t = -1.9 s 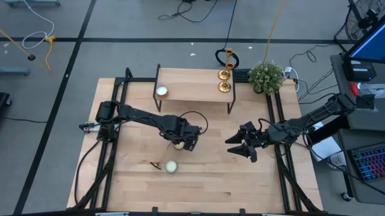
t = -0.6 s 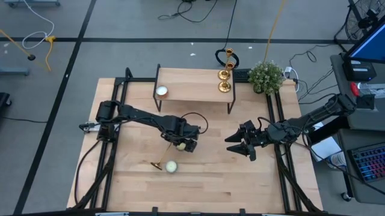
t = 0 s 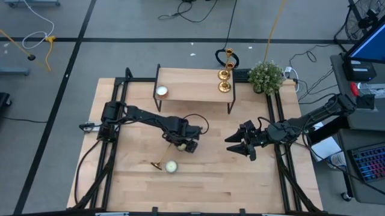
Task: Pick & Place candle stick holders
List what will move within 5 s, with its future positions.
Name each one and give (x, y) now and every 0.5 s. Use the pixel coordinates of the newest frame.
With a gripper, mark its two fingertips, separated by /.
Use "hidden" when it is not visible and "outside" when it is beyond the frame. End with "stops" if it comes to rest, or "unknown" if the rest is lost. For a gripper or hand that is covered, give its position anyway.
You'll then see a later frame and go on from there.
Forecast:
pale yellow candle in tin: (180, 145) (180, 145) (181, 144) (182, 144) (180, 125) (179, 105) (170, 80) (169, 76) stops
robot's left gripper: (176, 144)/(187, 150) (176, 145)/(187, 151) (176, 146)/(186, 151) (179, 144)/(188, 149) (182, 131)/(191, 137) (175, 105)/(185, 111) (167, 79)/(177, 82) (162, 74)/(173, 77) (166, 79)/(176, 82) stops
robot's right gripper: (227, 148)/(225, 141) (227, 148)/(225, 141) (227, 148)/(225, 141) (227, 148)/(225, 141) (227, 148)/(225, 141) (227, 149)/(225, 142) (226, 143)/(225, 136) (225, 139)/(224, 132) stops

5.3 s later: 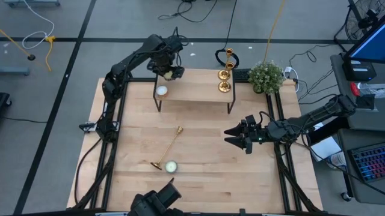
robot's left gripper: (163, 77)/(174, 80) (161, 83)/(172, 85) (162, 81)/(173, 83) (161, 81)/(175, 84) (158, 76)/(172, 78) (174, 79)/(177, 79) (180, 80)/(180, 80) (183, 81)/(183, 81) (180, 79)/(180, 79) (175, 77)/(175, 77) (174, 77)/(174, 77)

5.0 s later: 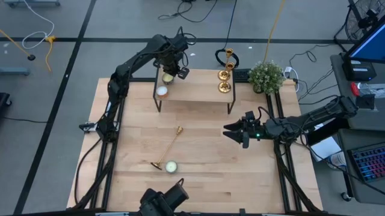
robot's left gripper: (174, 76)/(174, 76) (174, 76)/(174, 76) (175, 77)/(175, 77) (173, 79)/(173, 79) (168, 70)/(168, 70) (170, 71)/(170, 71) (174, 76)/(174, 76) (173, 76)/(173, 76) (172, 77)/(172, 77) (172, 77)/(172, 77) (171, 71)/(171, 71)

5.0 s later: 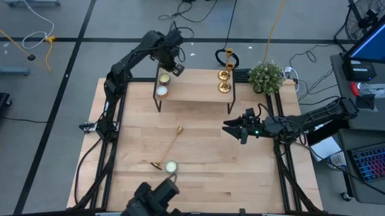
robot's left gripper: (171, 71)/(171, 71) (174, 75)/(174, 75) (177, 104)/(177, 104) (157, 111)/(157, 111) (181, 76)/(181, 76) (174, 74)/(174, 74) (180, 77)/(180, 77) (176, 78)/(176, 78) (181, 82)/(181, 82) (185, 108)/(185, 108) (178, 102)/(178, 102)
robot's right gripper: (223, 127)/(224, 123) (222, 128)/(223, 123) (223, 137)/(222, 131) (224, 140)/(223, 134) (224, 143)/(224, 137) (225, 144)/(224, 138) stops

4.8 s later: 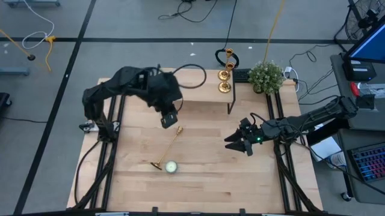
robot's left gripper: (178, 113)/(178, 113) (171, 99)/(171, 99) (150, 78)/(150, 78) (148, 74)/(148, 74) (167, 64)/(167, 64) (172, 73)/(172, 73) (173, 76)/(173, 76) (172, 76)/(172, 76) (170, 80)/(170, 80) (167, 74)/(167, 74) (166, 108)/(166, 108)
robot's right gripper: (225, 146)/(225, 141) (225, 145)/(225, 141) (223, 137)/(224, 133) (222, 130)/(223, 126) (222, 124)/(224, 121) stops

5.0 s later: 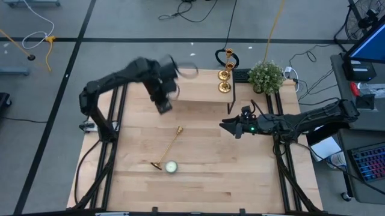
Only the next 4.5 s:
robot's left gripper: (166, 108)/(166, 108) (161, 111)/(161, 111) (159, 105)/(159, 105) (160, 102)/(160, 102) (159, 98)/(159, 98) (165, 106)/(165, 106) (186, 91)/(186, 91) (172, 124)/(172, 124) (161, 139)/(161, 139) (171, 150)/(177, 153)
robot's right gripper: (220, 124)/(222, 121) (219, 124)/(222, 121) (219, 124)/(222, 121) (220, 123)/(222, 120) (220, 123)/(222, 120) (220, 123)/(222, 120) (220, 122)/(223, 119) (220, 122)/(222, 120) (219, 127)/(221, 124) (225, 138)/(221, 135)

